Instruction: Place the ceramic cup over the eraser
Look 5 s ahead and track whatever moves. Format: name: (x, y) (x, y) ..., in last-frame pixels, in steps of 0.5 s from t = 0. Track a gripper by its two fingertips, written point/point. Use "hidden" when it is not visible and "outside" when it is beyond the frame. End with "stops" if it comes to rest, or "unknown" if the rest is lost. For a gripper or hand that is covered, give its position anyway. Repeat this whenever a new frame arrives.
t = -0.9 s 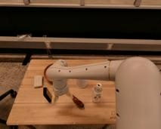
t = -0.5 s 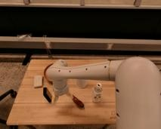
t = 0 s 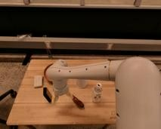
robot's right gripper: (71, 99)/(53, 106) (71, 99)/(53, 106) (71, 99)/(53, 106) (72, 97)/(53, 104) (80, 89)/(62, 94) (84, 85)/(68, 90) (88, 81)/(72, 86) (90, 79)/(74, 83) (89, 78)/(74, 82) (87, 78)/(74, 82) (83, 80)/(79, 81)

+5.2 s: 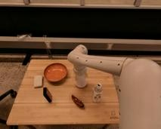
white ceramic cup: (81, 81) (76, 78) (65, 78) (52, 82) (45, 87) (43, 90) (45, 93) (46, 94) (47, 95) (48, 97) (48, 97)
robot's right gripper: (80, 79)/(79, 79) (75, 76)/(74, 76) (64, 76)/(63, 77) (50, 80)/(49, 81) (43, 84)/(42, 85) (42, 87)/(41, 88) (44, 90)/(43, 92) (48, 89)/(39, 98) (50, 87)/(36, 102) stops

